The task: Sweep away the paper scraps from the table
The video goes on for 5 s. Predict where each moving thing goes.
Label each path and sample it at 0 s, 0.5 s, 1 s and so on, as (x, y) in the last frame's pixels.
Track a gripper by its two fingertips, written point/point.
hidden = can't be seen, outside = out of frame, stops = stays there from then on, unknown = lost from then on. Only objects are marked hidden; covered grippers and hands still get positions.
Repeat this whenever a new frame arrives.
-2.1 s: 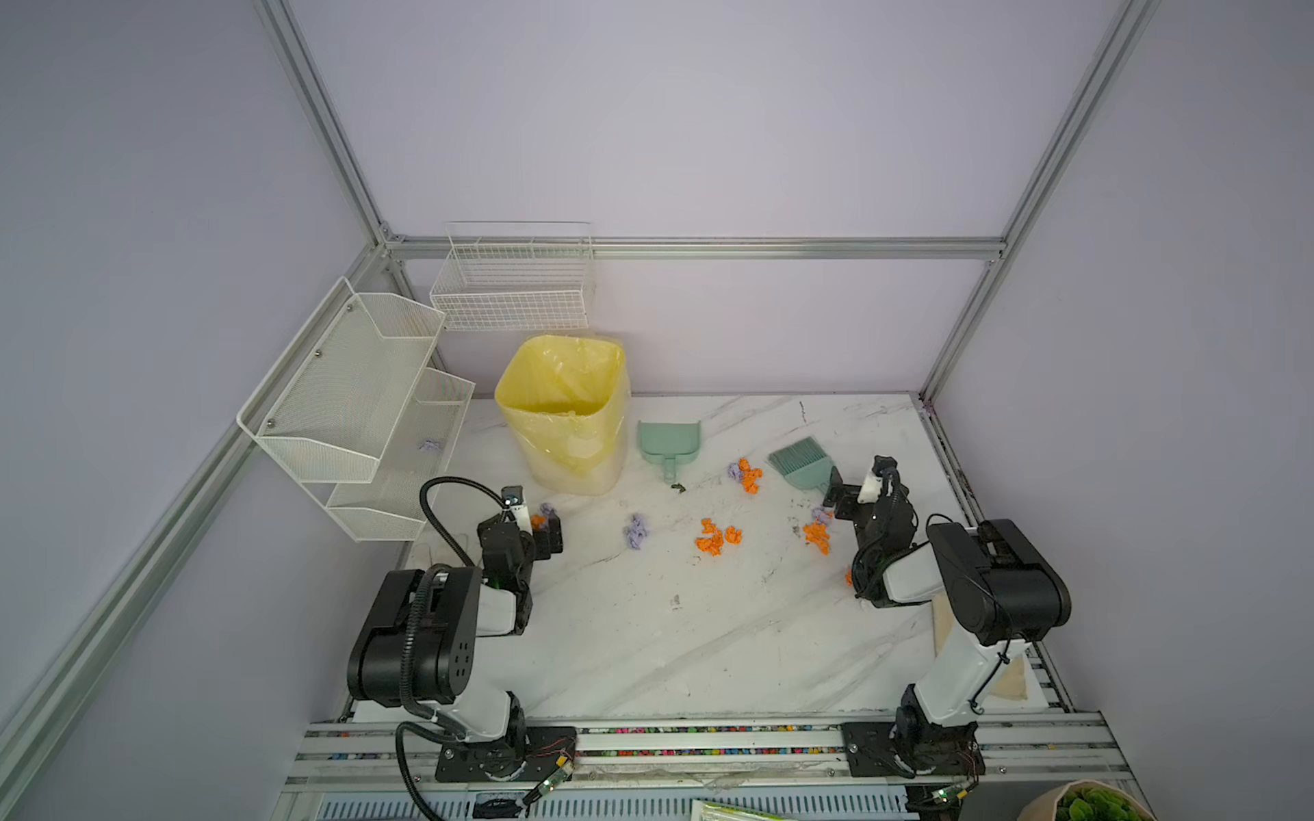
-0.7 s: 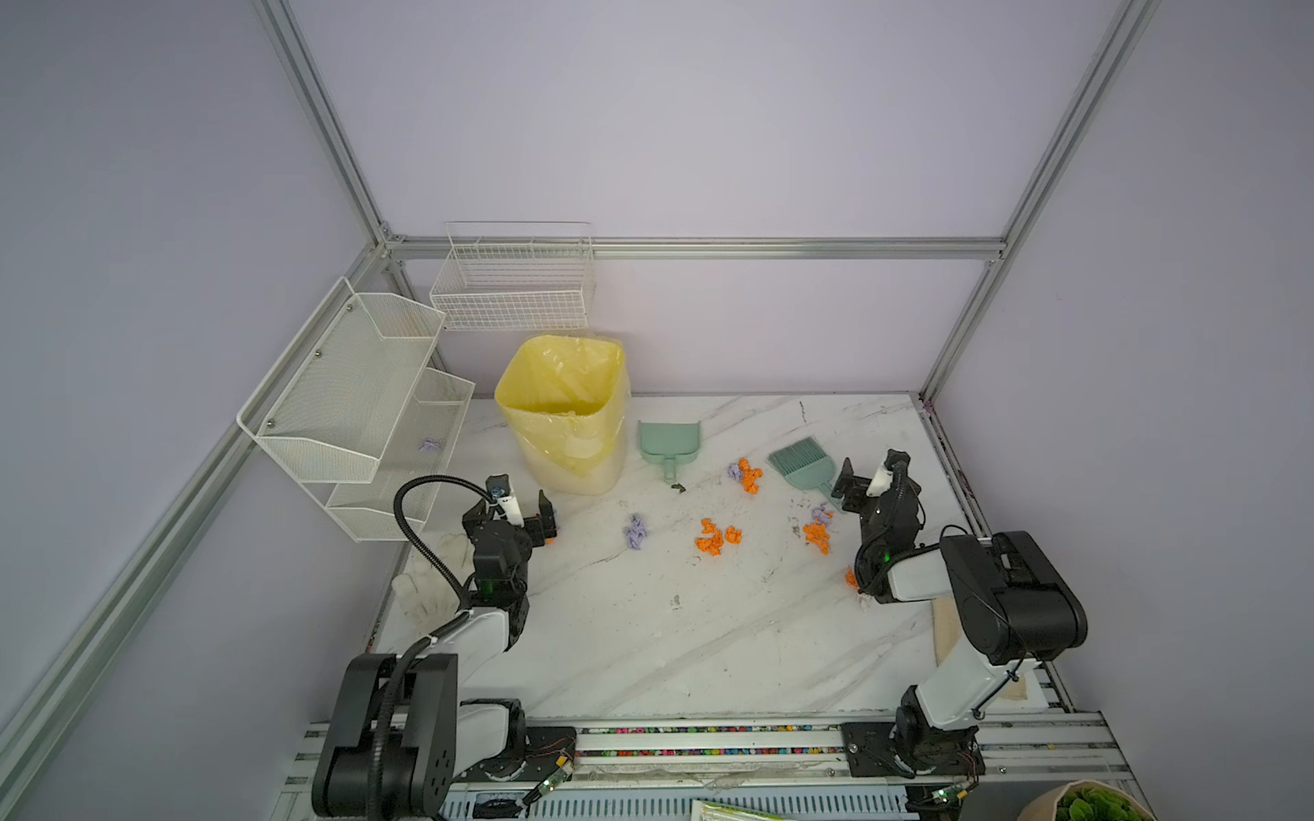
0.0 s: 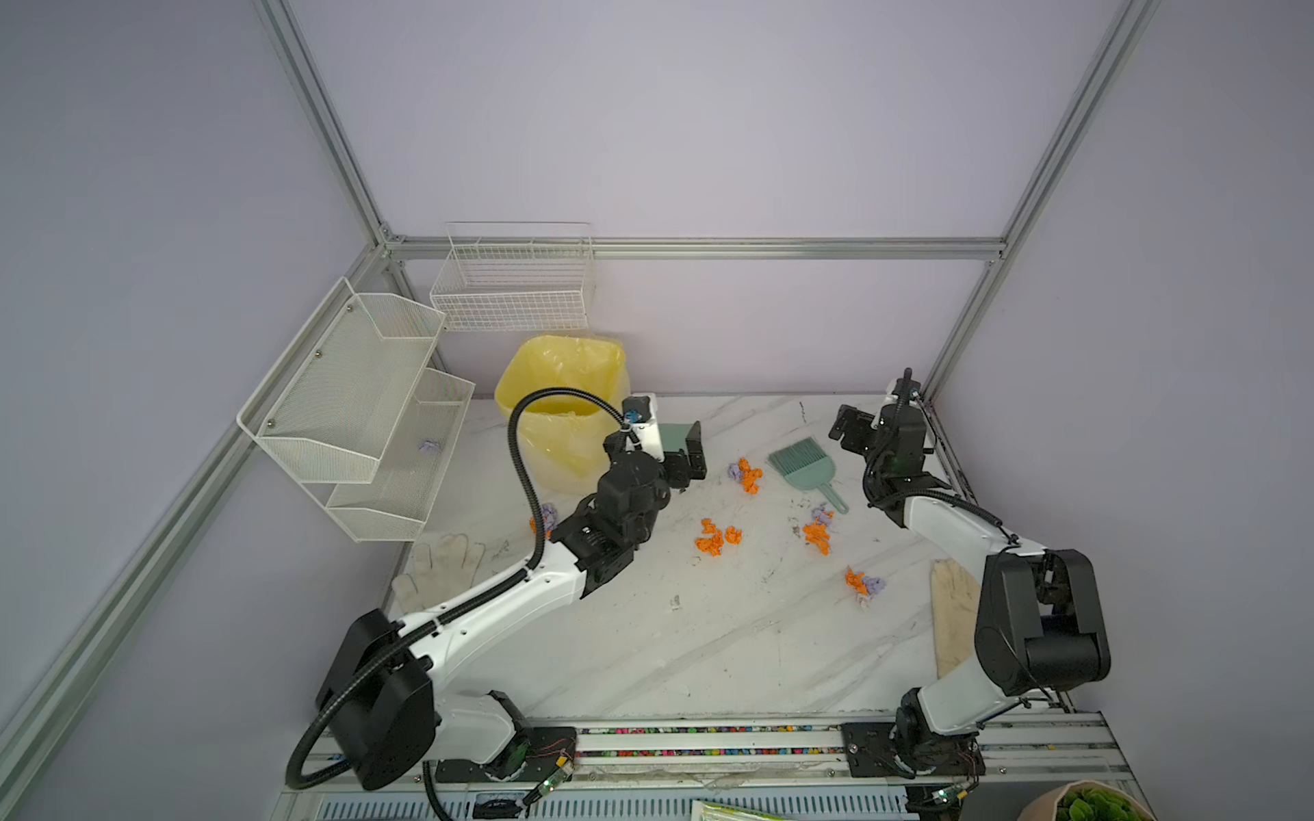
left gripper: (638, 423)/(696, 421) (746, 432)/(803, 434) (764, 439)/(809, 442) (772, 437)/(805, 437) (772, 440)/(803, 444) (760, 456)/(786, 464) (762, 451)/(790, 457) (771, 450)/(799, 457) (782, 458)/(807, 467) (792, 466)/(815, 478) (791, 466)/(813, 478)
right gripper: (840, 406)/(887, 408) (827, 414)/(855, 417) (822, 413)/(848, 407) (815, 419)/(840, 406) (802, 430)/(824, 419) (782, 445)/(801, 433) (791, 433)/(812, 422) (807, 422)/(829, 411) (823, 428)/(846, 416) (840, 434)/(864, 421) (844, 433)/(870, 421)

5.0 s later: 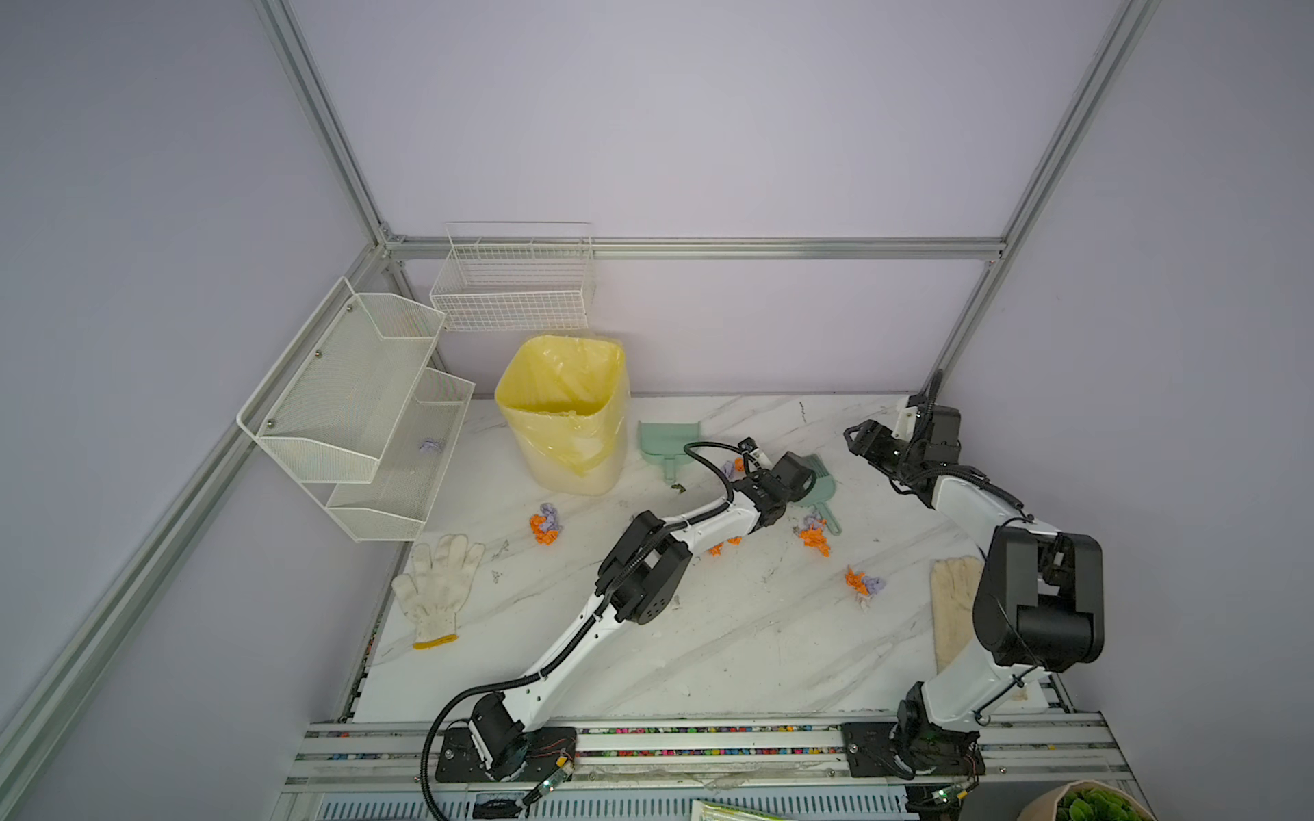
green hand brush: (813, 486) (815, 482) (813, 468) (804, 445) (788, 428) (772, 424) (758, 423) (756, 424) (755, 425) (765, 414) (781, 397)
left gripper: (791, 466)/(813, 478) (792, 457)/(811, 469) (801, 440)/(816, 451) (797, 422)/(809, 435) (785, 406)/(795, 420) (770, 400)/(782, 412) (756, 396)/(768, 406) (756, 397)/(766, 408) (756, 399)/(765, 410) (752, 391)/(760, 405) (746, 381)/(751, 395)
right gripper: (844, 433)/(871, 421) (845, 433)/(875, 421) (843, 432)/(878, 422) (846, 436)/(880, 435) (837, 440)/(855, 466) (803, 455)/(816, 488) (762, 472)/(774, 507) (756, 452)/(765, 485) (756, 453)/(765, 481) (768, 448)/(775, 466) (783, 435)/(790, 443)

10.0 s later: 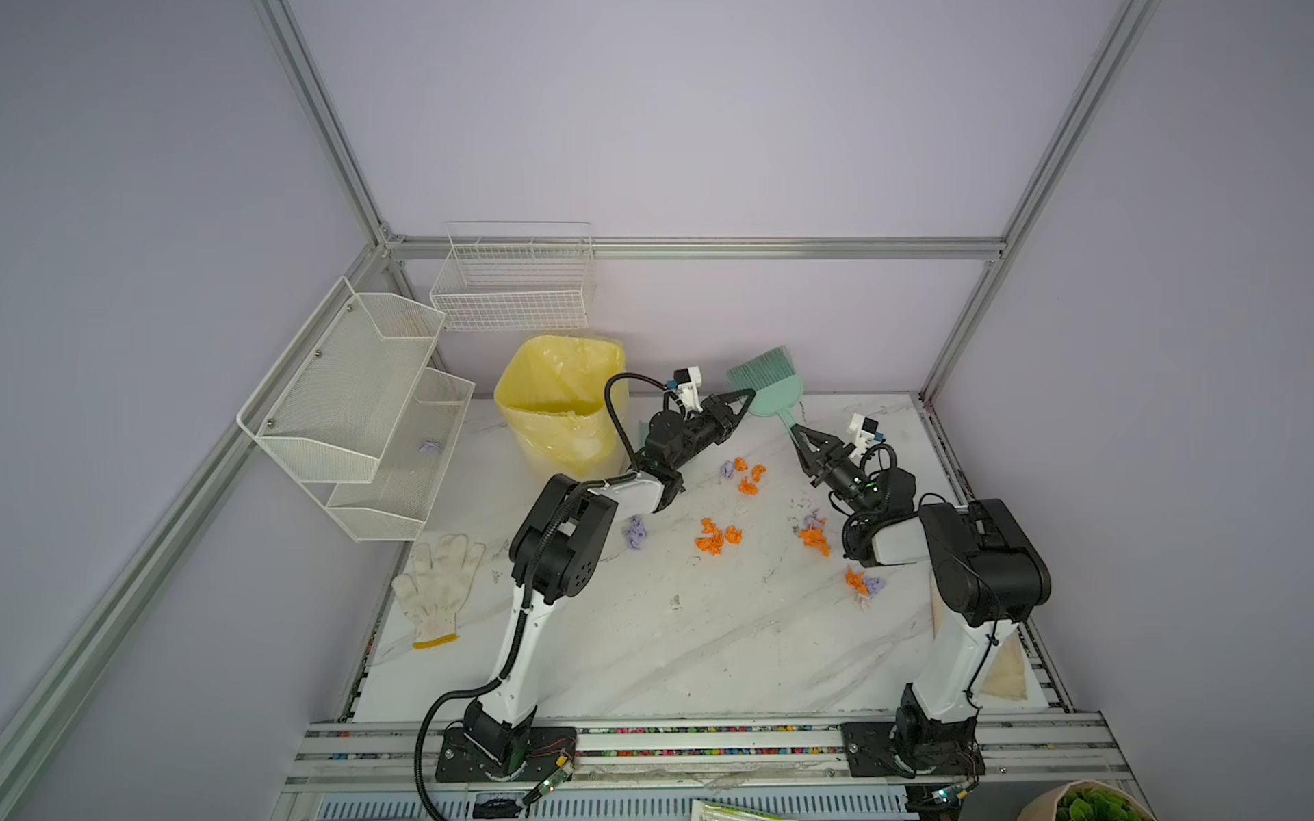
green hand brush: (768, 388) (790, 373) (813, 358) (834, 406) (848, 423) stops
left gripper: (753, 388)/(756, 394) (760, 385)/(762, 392) (767, 382)/(769, 390) (745, 429)/(747, 451) (702, 449)/(702, 476) (665, 474)/(684, 478) (665, 468)/(684, 470) (668, 473)/(681, 475) stops
right gripper: (795, 425)/(791, 431) (817, 407)/(812, 413) (839, 389)/(833, 396) (855, 429)/(851, 436) (866, 443)/(862, 449) stops

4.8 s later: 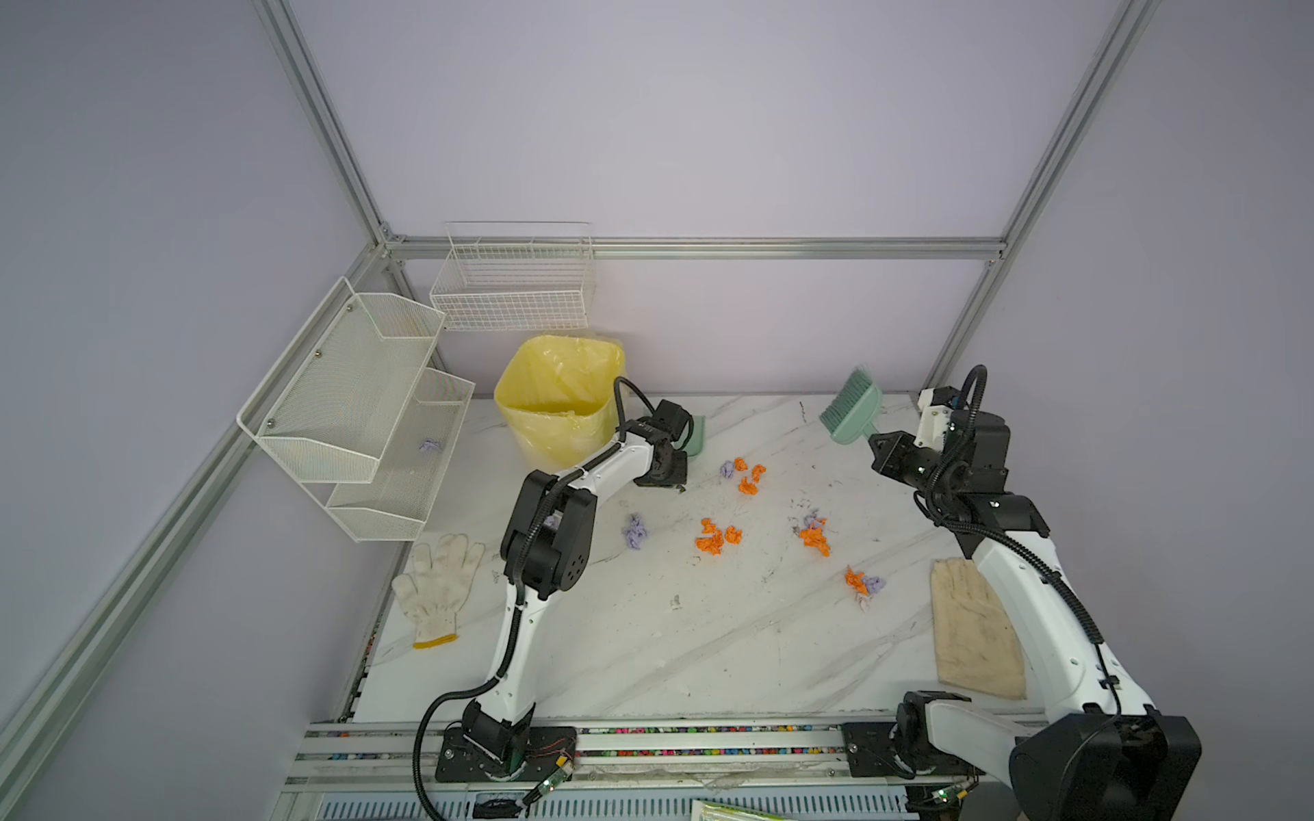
green hand brush: (854, 413) (852, 421) (854, 428) (825, 436) (792, 452) (775, 474) (762, 489) (754, 494) (735, 508) (709, 514) (701, 488)
green dustpan: (673, 439) (688, 431) (713, 416) (700, 452) (680, 508) (676, 555) (682, 572) (689, 581) stops
orange paper scraps: (717, 538) (717, 538) (717, 538) (717, 538) (717, 538) (717, 538) (717, 538) (717, 538) (709, 542) (693, 558) (686, 573)
left gripper: (673, 474)/(682, 476) (682, 464)/(690, 466) (697, 450)/(705, 452) (677, 487)/(685, 491) (651, 543)/(659, 547) (646, 590)/(654, 594) (654, 605)/(662, 610) (662, 612)/(670, 616) stops
right gripper: (873, 433)/(868, 441) (871, 439)/(866, 447) (872, 446)/(868, 454) (844, 453)/(840, 462) (812, 467)/(808, 475) (791, 487)/(787, 495) (779, 499)/(775, 507) (769, 502)/(766, 510) (751, 513)/(749, 521) (729, 518)/(726, 527) (716, 496)/(714, 504)

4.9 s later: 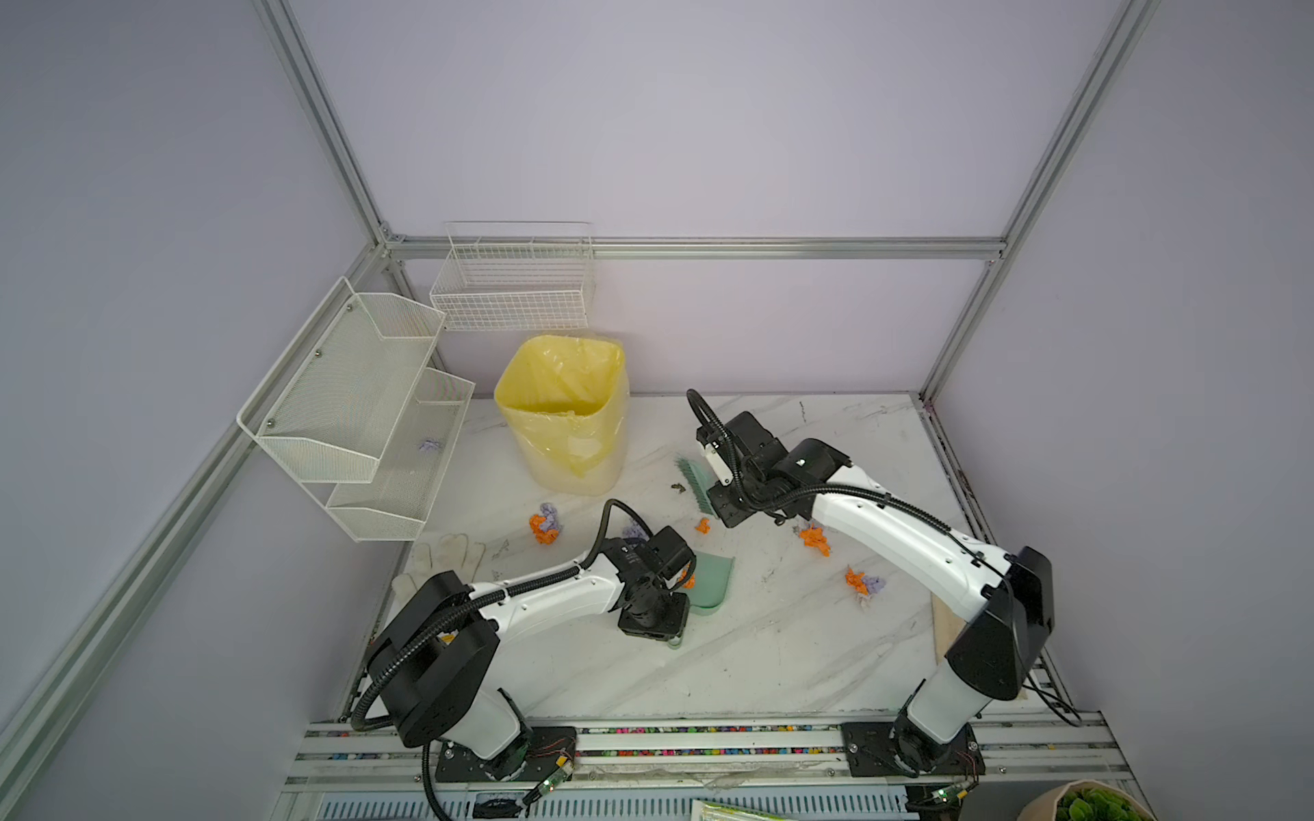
green hand brush: (700, 488) (702, 488) (682, 538) (710, 502) (727, 468) (764, 449) (766, 452) (768, 453) stops
green dustpan: (698, 583) (698, 583) (698, 579) (699, 572) (700, 550) (692, 523) (698, 470) (671, 412) (629, 376) (591, 355) (557, 342)
orange paper scraps: (686, 573) (686, 573) (690, 587) (687, 579) (688, 558) (682, 530) (692, 491) (677, 438) (642, 399) (604, 376) hidden
left gripper: (671, 612)/(680, 616) (671, 612)/(680, 616) (676, 608)/(684, 612) (674, 602)/(682, 607) (673, 587)/(682, 591) (667, 566)/(676, 571) (682, 515)/(690, 519) (656, 457)/(664, 461) (618, 420)/(627, 423) (584, 397)/(595, 399) (560, 384)/(570, 388)
right gripper: (717, 495)/(714, 503) (712, 501)/(710, 509) (714, 544)/(712, 552) (739, 517)/(736, 525) (756, 493)/(751, 501) (786, 474)/(782, 482) (784, 472)/(780, 480) (786, 474)/(782, 482) stops

